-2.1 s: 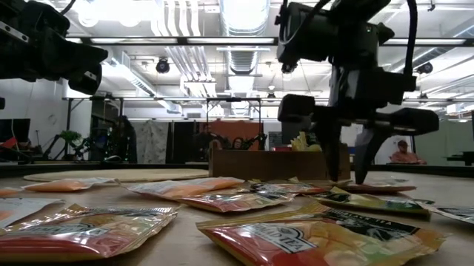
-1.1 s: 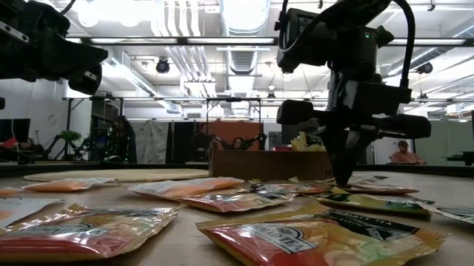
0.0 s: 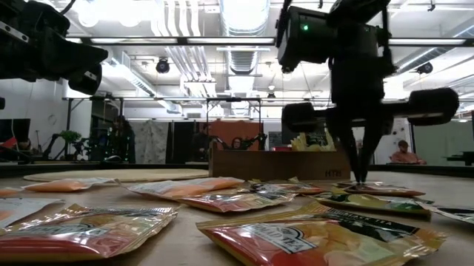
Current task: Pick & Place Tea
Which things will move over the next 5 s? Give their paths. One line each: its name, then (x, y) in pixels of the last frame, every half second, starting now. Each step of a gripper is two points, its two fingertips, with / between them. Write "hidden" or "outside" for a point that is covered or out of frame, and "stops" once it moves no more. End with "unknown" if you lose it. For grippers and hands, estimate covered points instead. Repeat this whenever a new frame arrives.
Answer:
yellow-green tea packet: (357, 185) (357, 185) (357, 185) (357, 185) (357, 185) (356, 185) (351, 184) (347, 184) (344, 183) (338, 175) (318, 122)
red and gold tea packet: (383, 191) (383, 191) (383, 191) (383, 191) (383, 191) (383, 191) (386, 191) (388, 191) (391, 191) stops
robot's right gripper: (360, 181)/(359, 181) (335, 150)/(335, 150) (336, 145)/(336, 145) (346, 143)/(346, 143) (351, 144)/(348, 145) (371, 145)/(344, 147) (364, 169)/(330, 166) (358, 184)/(323, 180) (362, 189)/(335, 188) (343, 187)/(339, 187) (295, 118)/(294, 118)

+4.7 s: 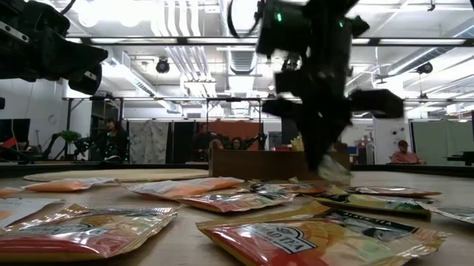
yellow-green tea packet: (333, 171) (309, 89) (315, 83) (314, 101) (315, 114) (319, 122) (317, 129) (317, 134) (312, 135) (313, 138) (312, 140)
robot's right gripper: (314, 169)/(314, 169) (292, 87)/(292, 87) (305, 78)/(305, 78) (315, 100)/(315, 100) (311, 105)/(311, 105) (317, 112)/(317, 112) (313, 118)/(313, 118) (313, 124)/(313, 124) (307, 124)/(307, 124) (308, 126)/(308, 126) (308, 129)/(314, 130)

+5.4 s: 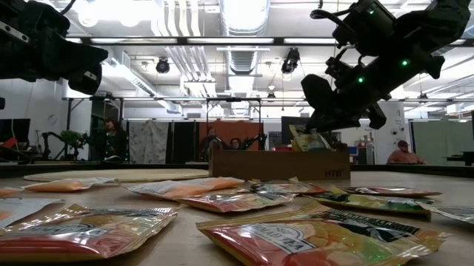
yellow-green tea packet: (311, 142) (313, 144) (313, 146) (313, 146) (311, 149) (310, 150) (311, 150) (310, 153) stops
robot's right gripper: (307, 128)/(316, 131) (301, 113)/(309, 115) (301, 90)/(301, 90) (313, 129)/(313, 129) (321, 149)/(321, 149) (321, 151)/(321, 151) (316, 146)/(316, 146) (317, 153)/(317, 153) (314, 152)/(314, 152) (312, 148)/(312, 148) (313, 112)/(313, 112)

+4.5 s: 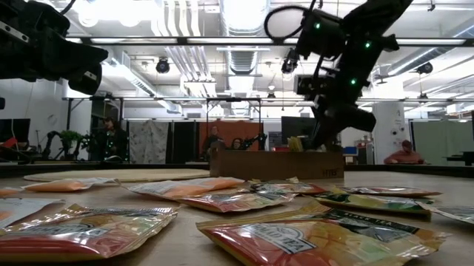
green and gold tea packet: (372, 202) (372, 202) (372, 202) (372, 202) (372, 202) (372, 202) (372, 202) (372, 202) (370, 201) (365, 196) (354, 182)
robot's right gripper: (312, 148)/(312, 148) (313, 112)/(313, 112) (348, 93)/(348, 93) (351, 83)/(350, 83) (363, 123)/(327, 120) (359, 117)/(320, 110) (350, 126)/(306, 121) (350, 163)/(302, 157) (355, 182)/(309, 175) (352, 203)/(318, 197) (333, 196)/(332, 196)

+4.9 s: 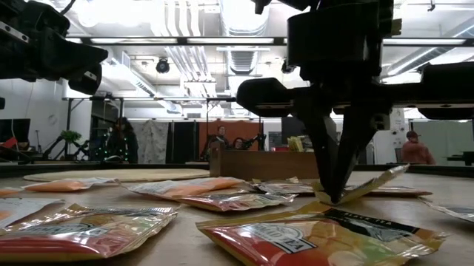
green and gold tea packet: (358, 188) (339, 157) (320, 125) (301, 93) (309, 114) (310, 126) (311, 134) (313, 138) (315, 142) stops
red and gold tea packet: (387, 191) (382, 191) (377, 190) (373, 189) stops
robot's right gripper: (333, 198)/(332, 198) (293, 99)/(293, 99) (297, 52)/(297, 52) (299, 86)/(299, 86) (307, 106)/(307, 106) (303, 117)/(303, 117) (301, 122)/(301, 122) (302, 127)/(302, 127) (306, 131)/(306, 131) stops

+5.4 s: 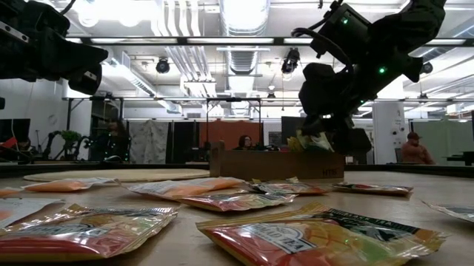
robot's right gripper: (307, 133)/(304, 126) (305, 128)/(303, 122) (306, 131)/(303, 124) (307, 131)/(304, 119) (306, 130)/(302, 118) (306, 127)/(302, 115) (307, 113)/(303, 101) (304, 80)/(303, 68) (292, 63)/(293, 51) (300, 93)/(290, 89) (287, 122)/(274, 121)

